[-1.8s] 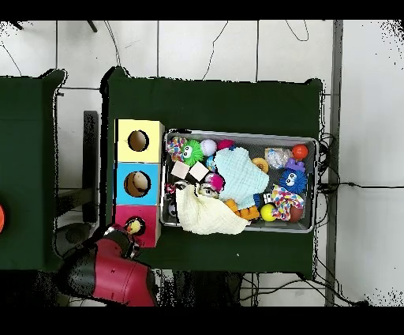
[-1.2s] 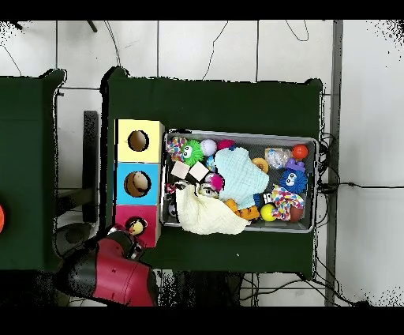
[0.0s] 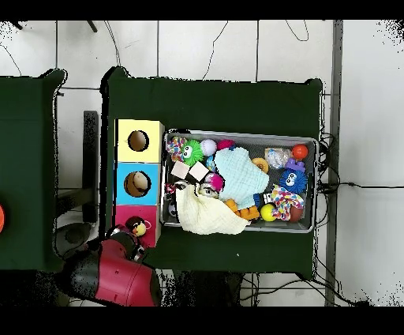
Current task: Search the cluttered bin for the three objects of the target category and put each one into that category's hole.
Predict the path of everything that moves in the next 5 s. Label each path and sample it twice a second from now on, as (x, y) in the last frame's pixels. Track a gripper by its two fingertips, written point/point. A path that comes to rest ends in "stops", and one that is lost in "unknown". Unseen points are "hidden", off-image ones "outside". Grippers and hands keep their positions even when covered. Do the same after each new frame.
gripper: (143, 229)/(145, 230) (142, 228)/(145, 230) (142, 227)/(144, 229) (138, 224)/(148, 232) (138, 224)/(148, 232) (137, 224)/(148, 232) (127, 219)/(138, 227) (122, 215)/(133, 224) (137, 220)/(147, 229) (142, 233)/(149, 239) (147, 241)/(147, 241)

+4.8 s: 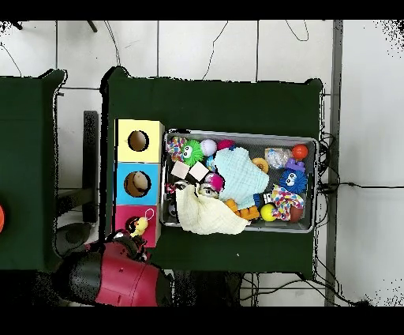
gripper: (146, 239)/(146, 239) (147, 242)/(147, 242) (148, 254)/(148, 254) (144, 254)/(144, 254) (146, 248)/(146, 248) (146, 247)/(146, 247) (146, 245)/(146, 245) (146, 242)/(146, 242) (144, 239)/(144, 239) (143, 237)/(143, 237) (140, 231)/(140, 231)

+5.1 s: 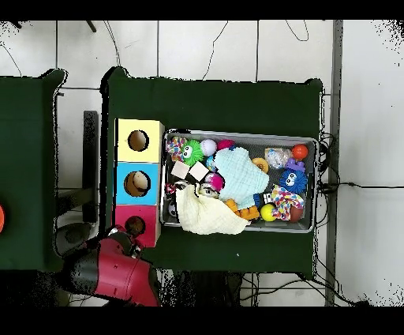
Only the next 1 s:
gripper: (140, 231)/(140, 231) (140, 220)/(140, 220) (155, 225)/(155, 225)

